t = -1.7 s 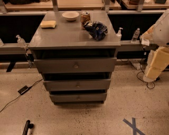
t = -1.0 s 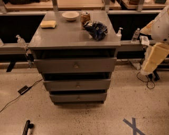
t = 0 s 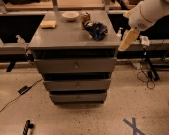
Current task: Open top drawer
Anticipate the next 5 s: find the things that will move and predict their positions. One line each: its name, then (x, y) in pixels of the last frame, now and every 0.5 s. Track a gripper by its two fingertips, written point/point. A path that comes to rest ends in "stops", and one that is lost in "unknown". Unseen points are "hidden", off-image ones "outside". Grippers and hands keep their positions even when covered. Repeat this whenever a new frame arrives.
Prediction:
robot gripper: (120, 50)/(124, 15) (108, 56)/(114, 23) (95, 65)/(103, 35) (85, 71)/(95, 45) (84, 73)/(94, 47) (83, 74)/(92, 48) (84, 78)/(93, 51) (87, 81)/(95, 54) (90, 79)/(96, 55) (87, 77)/(92, 54) (84, 75)/(88, 52)

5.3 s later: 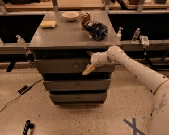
robot gripper: (84, 74)/(87, 52) (85, 78)/(87, 54) (86, 83)/(88, 57) (86, 83)/(89, 57) (86, 82)/(89, 57) (85, 80)/(89, 58) (85, 78)/(88, 58) (86, 80)/(88, 58) (86, 80)/(88, 58) (85, 78)/(87, 56) (82, 70)/(83, 50)

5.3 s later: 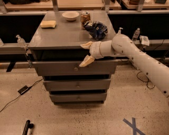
robot gripper: (81, 66)/(81, 45) (81, 67)/(83, 42) (83, 70)/(85, 45) (84, 73)/(87, 49) (86, 76)/(89, 53) (87, 75)/(90, 54) (87, 75)/(90, 54) (87, 75)/(90, 54) (87, 75)/(90, 54) (87, 75)/(90, 54) (87, 74)/(90, 57)

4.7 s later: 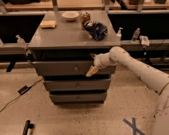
gray top drawer: (75, 63) (75, 64) (75, 67) (75, 67) (75, 67) (75, 67) (75, 67) (75, 67) (75, 67) (75, 67) (75, 69)
robot gripper: (87, 75)/(90, 54) (87, 74)/(90, 59) (92, 69)/(92, 66) (92, 78)/(93, 75) (91, 78)/(91, 76) (89, 74)/(89, 72) (85, 68)/(86, 66) (85, 65)/(85, 63) (86, 64)/(86, 62) (87, 66)/(88, 64) (88, 69)/(89, 67)

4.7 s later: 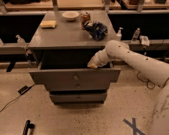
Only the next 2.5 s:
gray top drawer: (75, 67) (75, 70) (75, 72) (75, 74) stops
robot gripper: (88, 66)/(88, 65) (88, 70)/(89, 68) (89, 74)/(89, 72) (89, 76)/(89, 74) (87, 73)/(88, 71) (92, 65)/(92, 63)

